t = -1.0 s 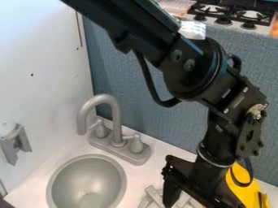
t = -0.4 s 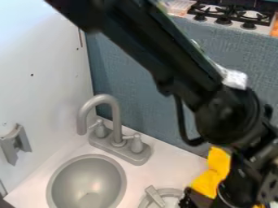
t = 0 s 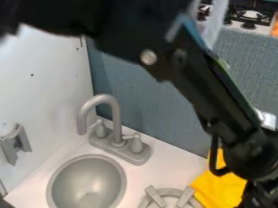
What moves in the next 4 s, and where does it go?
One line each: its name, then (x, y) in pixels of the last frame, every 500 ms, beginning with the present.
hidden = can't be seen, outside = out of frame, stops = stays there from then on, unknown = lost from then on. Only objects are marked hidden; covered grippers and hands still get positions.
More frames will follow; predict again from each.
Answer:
blue plastic cup: hidden hidden hidden hidden hidden (175, 201) (171, 194) (173, 197) (172, 201)

